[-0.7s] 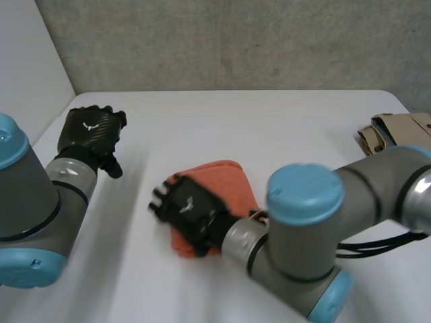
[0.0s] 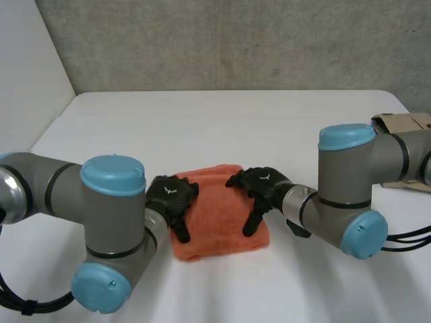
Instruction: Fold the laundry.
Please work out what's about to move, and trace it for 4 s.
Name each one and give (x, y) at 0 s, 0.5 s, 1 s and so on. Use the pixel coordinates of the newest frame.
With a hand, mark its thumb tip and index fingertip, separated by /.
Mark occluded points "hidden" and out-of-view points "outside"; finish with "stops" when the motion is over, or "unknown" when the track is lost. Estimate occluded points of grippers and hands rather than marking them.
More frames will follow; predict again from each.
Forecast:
orange towel: (217, 213) (215, 212) (213, 211) (213, 211) (218, 204) (289, 151) (375, 86) (409, 103) (421, 127)
left robot hand: (185, 240)/(196, 186) (195, 202)/(218, 138) (205, 164)/(240, 90) (203, 166)/(237, 92) (197, 166)/(229, 93) (194, 167)/(224, 95) (191, 169)/(220, 98) (191, 174)/(219, 104) (191, 178)/(219, 108)
right robot hand: (246, 233)/(227, 185) (239, 249)/(216, 193) (232, 264)/(205, 201) (233, 247)/(210, 198) (237, 235)/(216, 195) (306, 168)/(287, 133) (391, 87)/(373, 57) outside outside

